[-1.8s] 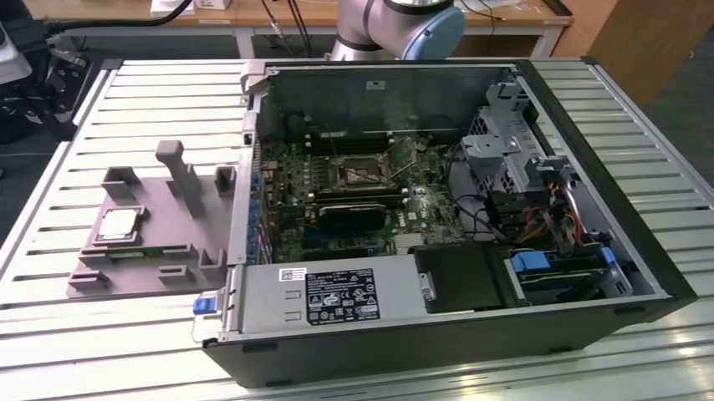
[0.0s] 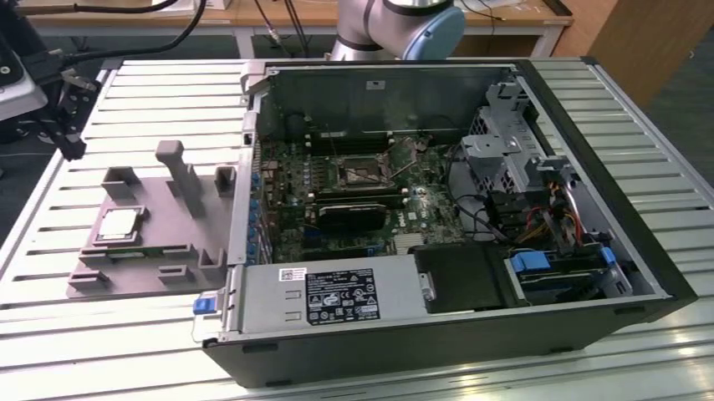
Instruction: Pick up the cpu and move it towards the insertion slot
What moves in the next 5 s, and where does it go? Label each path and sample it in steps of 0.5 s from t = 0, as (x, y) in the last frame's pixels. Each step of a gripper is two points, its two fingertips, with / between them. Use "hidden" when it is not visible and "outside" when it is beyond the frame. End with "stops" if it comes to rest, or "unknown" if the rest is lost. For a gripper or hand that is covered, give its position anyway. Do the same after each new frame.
gripper: (82, 152)/(81, 152) (83, 160)/(83, 160) (85, 168)/(85, 168) (88, 174)/(88, 174) (92, 180)/(91, 180) (95, 184)/(95, 184) (99, 189)/(99, 189) (102, 194)/(102, 194) (104, 198)/(104, 198) (106, 202)/(106, 202) (109, 206)/(109, 206)

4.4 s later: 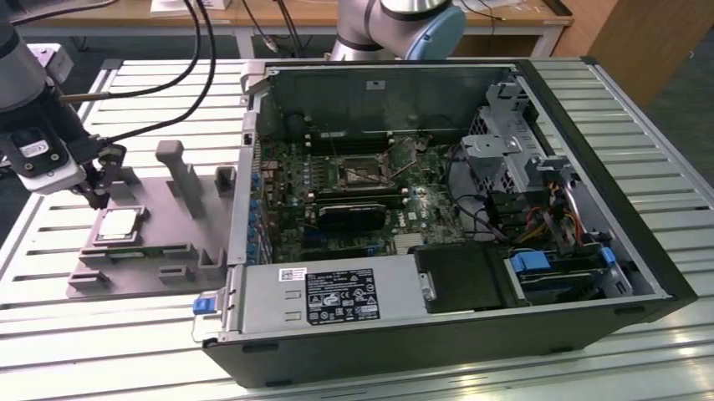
gripper: (106, 201)/(106, 201) (109, 205)/(108, 205) (112, 209)/(111, 209) (114, 213)/(114, 213) (117, 217)/(117, 217) (118, 220)/(118, 220) (121, 221)/(120, 221) (120, 220)/(120, 220) (119, 220)/(119, 220) (120, 220)/(117, 220) (128, 220)/(109, 221)

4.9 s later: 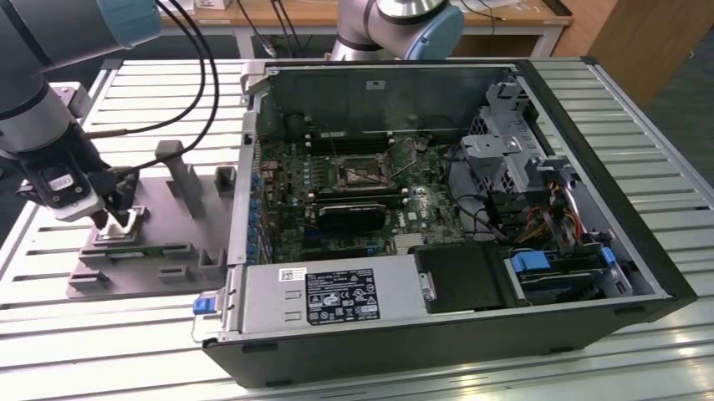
gripper: (127, 220)/(110, 221) (132, 219)/(103, 221) (137, 218)/(97, 220) stops

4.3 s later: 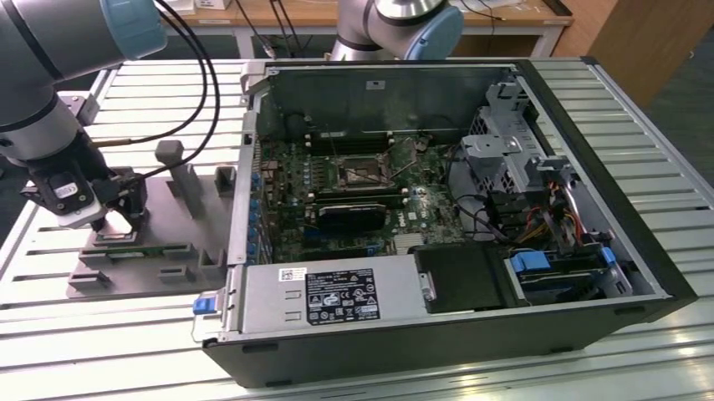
silver square CPU: (118, 224) (115, 220) (113, 217) (110, 213) (107, 209) (102, 203) (95, 195) (89, 187) (82, 180) (74, 170) (66, 161)
gripper: (138, 223)/(107, 224) (138, 222)/(107, 223) (136, 220)/(105, 221) (133, 215)/(101, 216) (129, 210)/(97, 211) (125, 205)/(92, 206) (120, 198)/(86, 199) (114, 189)/(79, 190) (108, 181)/(72, 182) (101, 171)/(64, 172) (94, 161)/(56, 162)

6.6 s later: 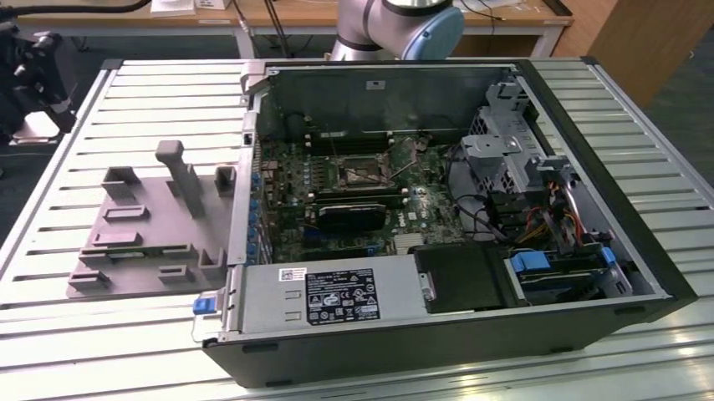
silver square CPU: (37, 127) (31, 121) (26, 116) (31, 115) (44, 114) (64, 114) (83, 113) (102, 112) (121, 112) (141, 111) (161, 110)
gripper: (70, 126)/(27, 127) (64, 116)/(20, 117) (63, 114)/(18, 115) (65, 114)/(21, 115) (79, 114)/(36, 115) (97, 113)/(54, 114) (114, 113)/(71, 114) (132, 112)/(90, 113) (151, 111)/(109, 113) (170, 111)/(128, 112) (189, 110)/(147, 112)

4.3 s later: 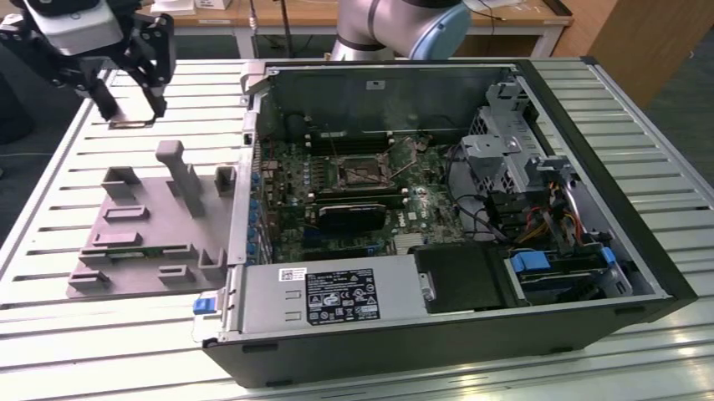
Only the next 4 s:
silver square CPU: (133, 111) (153, 110) (174, 109) (195, 109) (216, 108) (242, 107) (260, 107) (280, 107) (301, 106)
gripper: (162, 111)/(121, 112) (181, 111)/(140, 112) (201, 110)/(160, 111) (222, 109)/(181, 111) (243, 109)/(202, 110) (264, 108)/(223, 109) (284, 108)/(244, 109) (304, 107)/(265, 108) (324, 107)/(285, 107)

